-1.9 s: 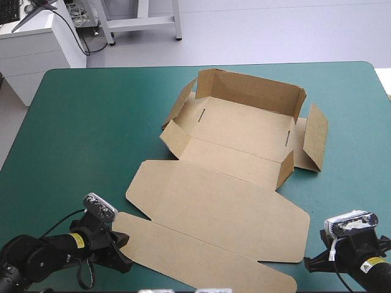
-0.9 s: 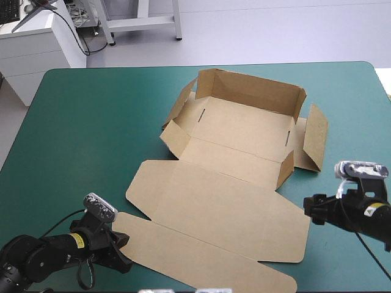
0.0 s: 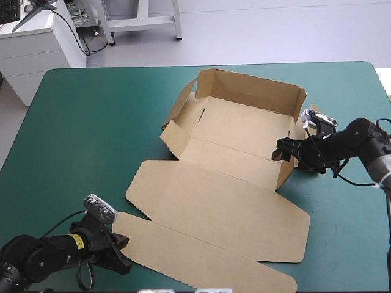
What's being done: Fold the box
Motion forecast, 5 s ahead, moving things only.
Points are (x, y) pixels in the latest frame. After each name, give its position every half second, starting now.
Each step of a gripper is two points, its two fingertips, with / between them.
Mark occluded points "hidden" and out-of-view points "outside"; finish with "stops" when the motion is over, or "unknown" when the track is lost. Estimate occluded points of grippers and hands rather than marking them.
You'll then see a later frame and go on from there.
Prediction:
brown cardboard box: (225, 186) (222, 185) (229, 185) (226, 183) (221, 180) (219, 182) (222, 191) (224, 193) (225, 194) (224, 196) (224, 199)
left gripper: (125, 242)/(123, 245) (125, 242)/(123, 245) (128, 232)/(125, 236) (128, 227)/(125, 230) (128, 222)/(125, 225) (128, 218)/(125, 222) (128, 218)/(125, 221) (128, 217)/(125, 220) (128, 215)/(125, 219) stops
right gripper: (273, 158)/(299, 164) (280, 166)/(287, 167) (285, 159)/(291, 159) (267, 145)/(271, 144) (248, 130)/(251, 128) (230, 121)/(232, 117) (221, 122)/(222, 117) (222, 124)/(221, 119) (220, 125)/(219, 120) (218, 126)/(220, 118) (225, 124)/(234, 108)

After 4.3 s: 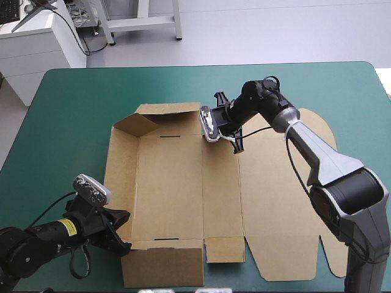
left gripper: (128, 215)/(125, 219) (127, 214)/(125, 217) (127, 212)/(125, 215) (127, 208)/(125, 212) (127, 208)/(125, 212) (122, 200)/(120, 203) (110, 177)/(108, 181) (97, 153)/(96, 158) (92, 136)/(94, 150) (125, 181)/(96, 191) (140, 204)/(105, 204)
right gripper: (216, 126)/(215, 121) (223, 124)/(229, 111) (231, 122)/(244, 101) (289, 116)/(296, 114) (316, 160)/(321, 157) (322, 200)/(326, 198) (323, 205)/(327, 203) (324, 210)/(328, 208) stops

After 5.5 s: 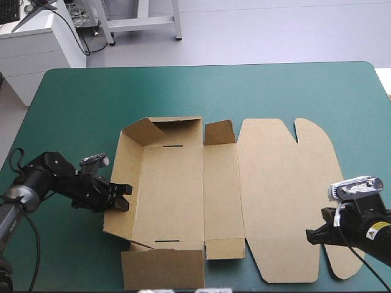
brown cardboard box: (225, 201) (223, 202) (209, 187) (206, 190) (202, 193) (200, 196) stops
left gripper: (127, 208)/(121, 208) (125, 206)/(119, 205) (110, 149)/(105, 151) (137, 136)/(134, 135) (163, 122)/(162, 120) (180, 117)/(180, 113) (179, 127)/(180, 123) stops
right gripper: (323, 211)/(327, 209) (323, 211)/(327, 209) (323, 211)/(327, 209) (324, 210)/(328, 208) (324, 208)/(328, 206) (324, 205)/(328, 204) (322, 201)/(326, 199) (311, 161)/(315, 159) (298, 138)/(302, 136) (284, 124)/(288, 124) (275, 118)/(279, 118)

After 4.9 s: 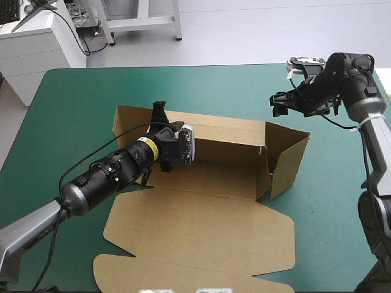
brown cardboard box: (202, 198) (201, 198) (197, 198) (197, 198) (197, 198) (196, 198) (198, 200) (227, 207) (238, 200) stops
left gripper: (181, 128)/(182, 123) (181, 128)/(182, 123) (181, 128)/(182, 123) (181, 128)/(182, 123) (181, 128)/(182, 123) (181, 128)/(182, 124) (183, 130)/(183, 124) (207, 155)/(205, 114) (213, 166)/(208, 133) (187, 136)/(185, 129) (120, 111)/(118, 116)
right gripper: (274, 114)/(277, 114) (279, 133)/(283, 133) (269, 163)/(272, 161) (256, 172)/(259, 170) (240, 169)/(244, 166) (247, 159)/(264, 156) (257, 154)/(268, 152) (274, 149)/(280, 148) (280, 143)/(287, 143) stops

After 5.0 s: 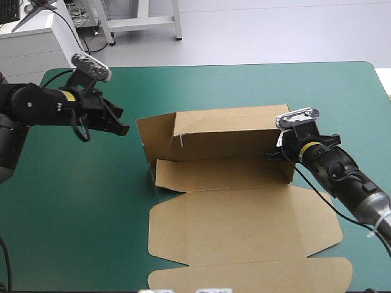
brown cardboard box: (238, 201) (240, 196) (238, 200) (235, 206) (232, 211) (232, 211) (232, 211) (234, 211) (237, 209) (241, 207) (246, 204)
left gripper: (120, 110)/(118, 115) (106, 160)/(104, 165) (103, 167)/(101, 171) (102, 164)/(101, 169) (102, 161)/(100, 166) (103, 164)/(101, 169) (103, 167)/(101, 172) (103, 169)/(101, 174) (102, 170)/(100, 175) (101, 171)/(99, 175) (105, 168)/(103, 173)
right gripper: (281, 144)/(288, 143) (289, 137)/(296, 136) (282, 139)/(292, 137) (271, 142)/(286, 139) (261, 146)/(280, 142) (261, 151)/(283, 147) (260, 156)/(285, 152) (264, 158)/(288, 154) (274, 155)/(294, 151) (284, 152)/(299, 149) (297, 147)/(309, 144)

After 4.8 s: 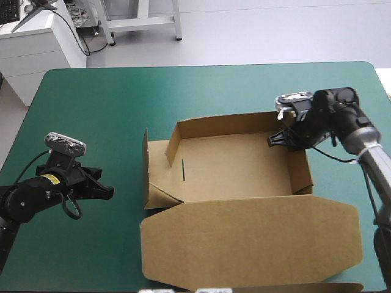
brown cardboard box: (243, 206) (251, 201) (258, 196) (259, 192) (254, 189) (246, 189) (244, 188) (238, 187) (233, 187) (227, 197) (222, 205)
left gripper: (100, 171)/(98, 176) (113, 164)/(112, 168) (125, 157)/(125, 161) (140, 150)/(140, 153) (155, 143)/(155, 147) (166, 141)/(166, 145) (186, 138)/(186, 142) (193, 129)/(190, 134) (181, 124)/(169, 125) (176, 140)/(165, 140) (172, 152)/(162, 152)
right gripper: (291, 150)/(303, 148) (307, 141)/(318, 138) (324, 131)/(333, 129) (323, 124)/(331, 122) (306, 119)/(314, 116) (294, 112)/(303, 111) (295, 110)/(303, 109) (292, 109)/(300, 109) (290, 109)/(299, 109) (280, 129)/(289, 128) (274, 143)/(283, 142)

